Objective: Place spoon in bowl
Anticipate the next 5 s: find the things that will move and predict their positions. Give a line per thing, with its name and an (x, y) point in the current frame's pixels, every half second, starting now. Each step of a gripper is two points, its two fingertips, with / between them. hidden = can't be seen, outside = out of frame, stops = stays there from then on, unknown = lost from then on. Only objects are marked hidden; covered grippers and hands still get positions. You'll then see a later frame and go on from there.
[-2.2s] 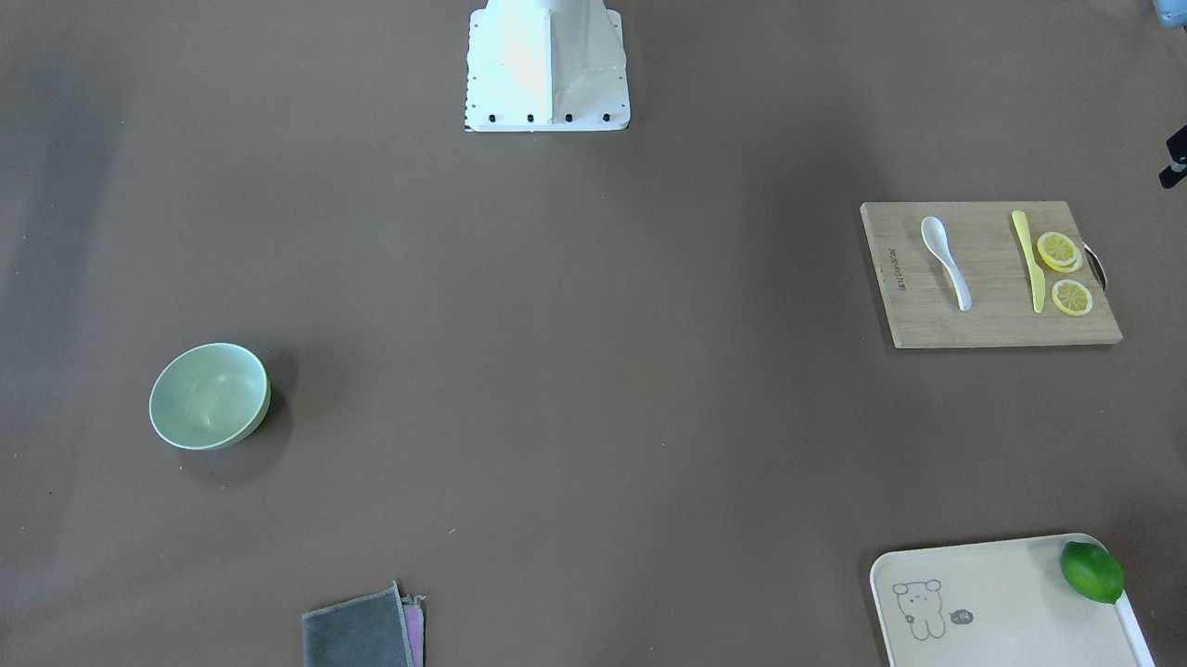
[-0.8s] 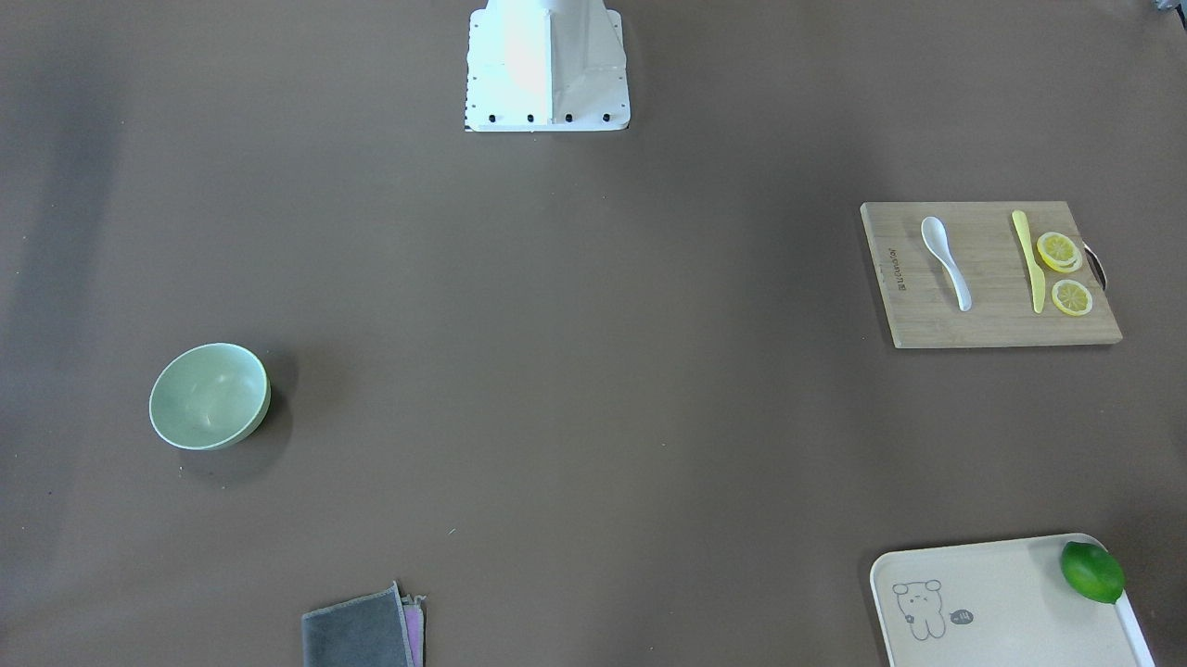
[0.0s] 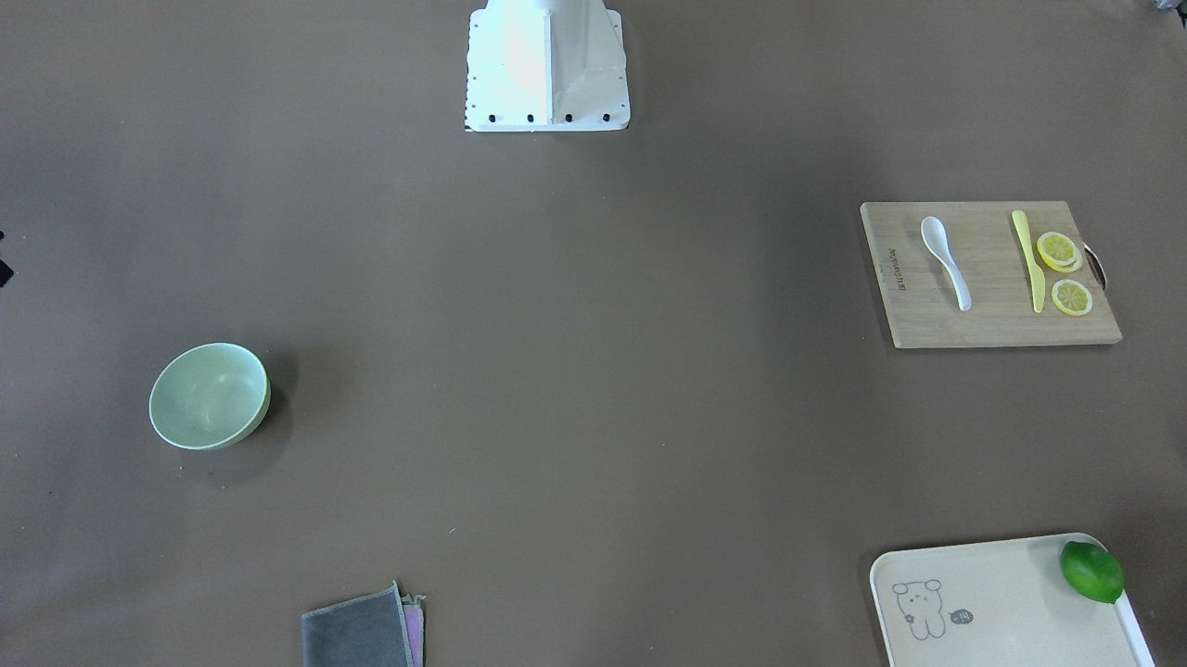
light green bowl: (210, 396) (210, 396) (210, 396) (210, 396) (210, 396) (210, 396) (235, 392) (359, 372) (487, 323) (558, 293) (558, 293)
robot's left gripper: outside outside outside outside outside outside outside outside outside outside/(1178, 248) (1121, 256)/(1063, 247)
robot's right gripper: (0, 281)/outside (157, 367)/(92, 362) (180, 375)/(116, 372) (135, 341)/(60, 343) (175, 362)/(106, 356) (188, 391)/(129, 386) (214, 398)/(181, 392) (306, 371)/(304, 370) (494, 301)/(491, 301) (534, 288)/(501, 280) (382, 306)/(305, 300)

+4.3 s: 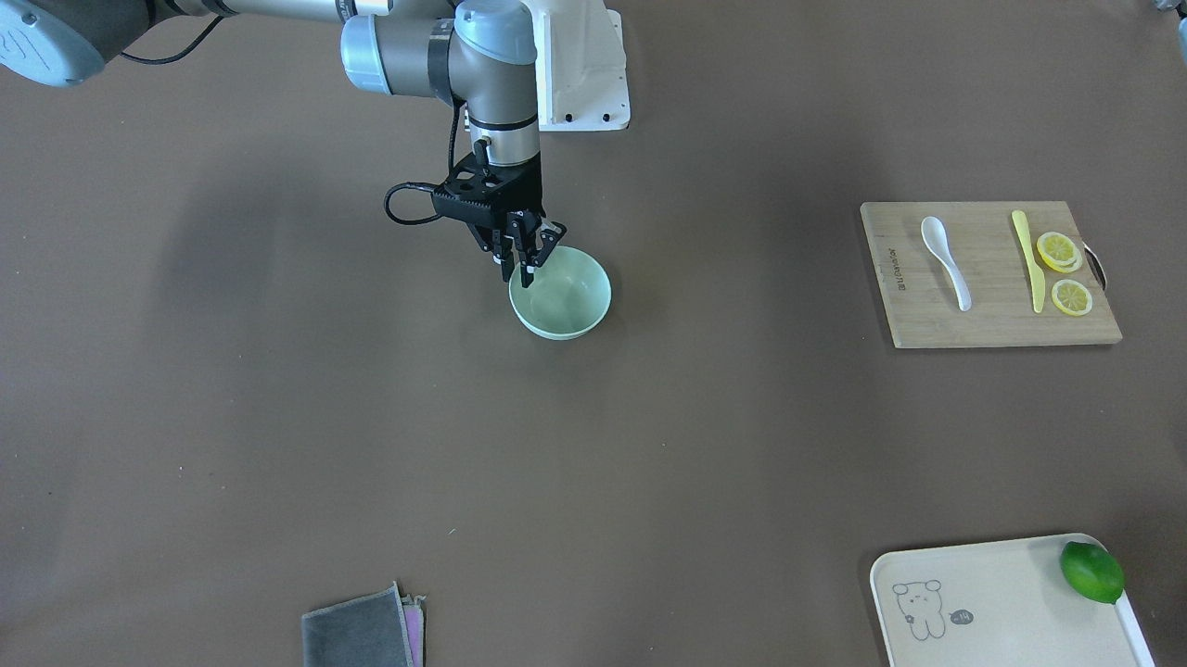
white spoon: (944, 258) (944, 258) (944, 258) (944, 258) (944, 258) (940, 258) (827, 275) (720, 291) (624, 305) (571, 313) (571, 313)
robot's left gripper: outside (1181, 265)/(1114, 250) (1077, 253)/(1023, 251) (1022, 261)/(975, 263) (983, 274)/(951, 276) (969, 282)/(948, 284) (905, 298)/(896, 299) (689, 312)/(679, 314) (608, 303)/(597, 305) (684, 276)/(628, 278) (924, 250)/(857, 247)
robot's right gripper: (525, 282)/(518, 280) (489, 300)/(427, 290) (195, 309)/(108, 312) outside outside outside outside outside outside outside outside

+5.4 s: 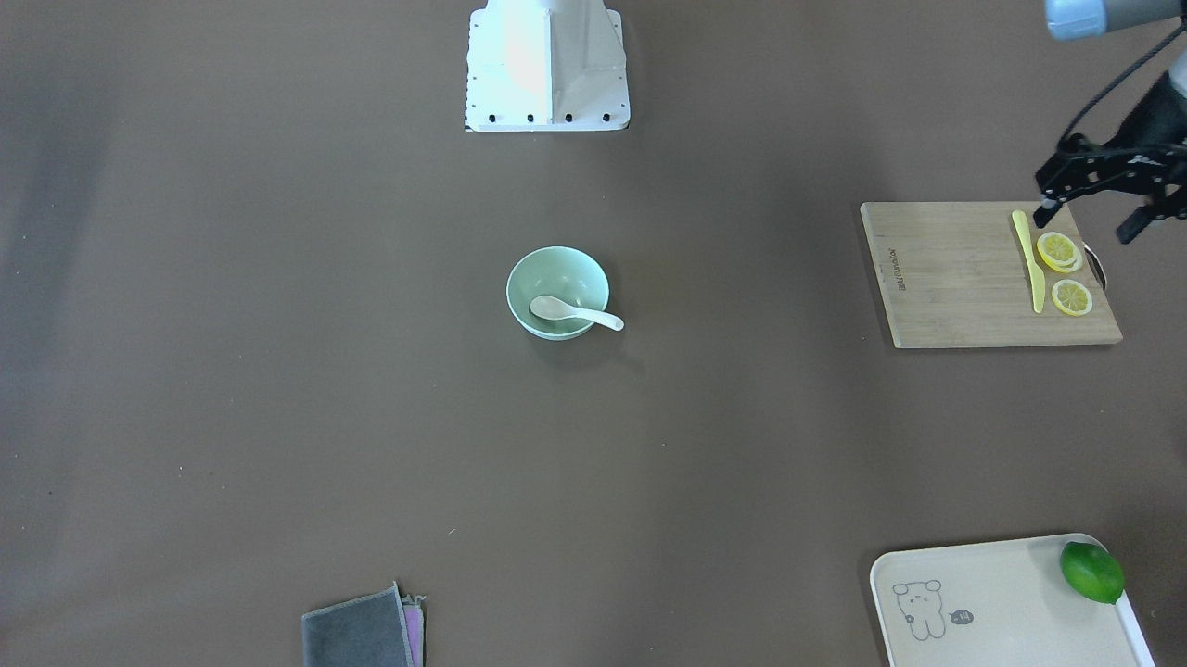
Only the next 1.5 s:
robot's left gripper: (1125, 230)/(1048, 216) outside outside outside

